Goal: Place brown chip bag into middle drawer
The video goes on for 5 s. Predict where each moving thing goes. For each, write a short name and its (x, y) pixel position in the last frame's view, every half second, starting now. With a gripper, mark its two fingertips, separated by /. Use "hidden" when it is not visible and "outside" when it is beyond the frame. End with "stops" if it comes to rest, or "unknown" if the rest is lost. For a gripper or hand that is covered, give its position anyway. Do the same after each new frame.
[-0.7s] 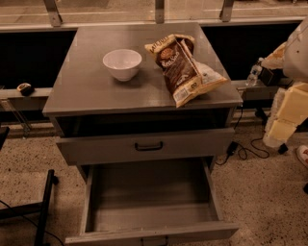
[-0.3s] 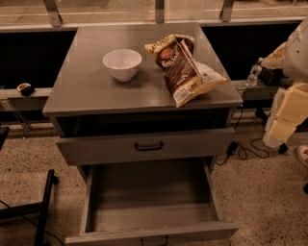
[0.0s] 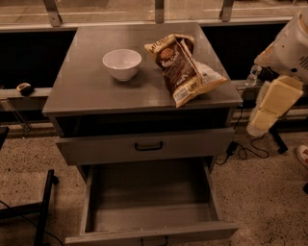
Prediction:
brown chip bag: (184, 70) (184, 70) (181, 71) (176, 73) (172, 75) (168, 84) (184, 94) (192, 106) (192, 117) (186, 138) (174, 161)
white bowl: (123, 65) (123, 65) (121, 65) (118, 66) (115, 66) (103, 70) stops
robot gripper with yellow fingers: (255, 132)/(256, 61) (210, 91)/(231, 40) (186, 78)/(208, 37) (170, 79)/(187, 45) (155, 79)/(165, 52) (165, 77)/(171, 61) (187, 85)/(192, 74) (196, 99)/(200, 90) (197, 111)/(200, 102) (192, 134)/(196, 125) (181, 160)/(184, 151)

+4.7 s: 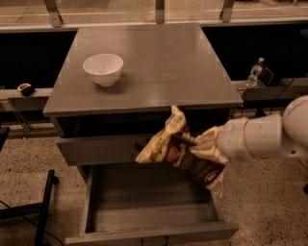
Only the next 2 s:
brown chip bag: (183, 152) (170, 166) (156, 180) (145, 193) (141, 201)
robot gripper with yellow fingers: (190, 150)/(194, 141) (176, 165)/(179, 156) (162, 181)/(163, 172) (151, 192)/(151, 184) (145, 197)/(145, 188)

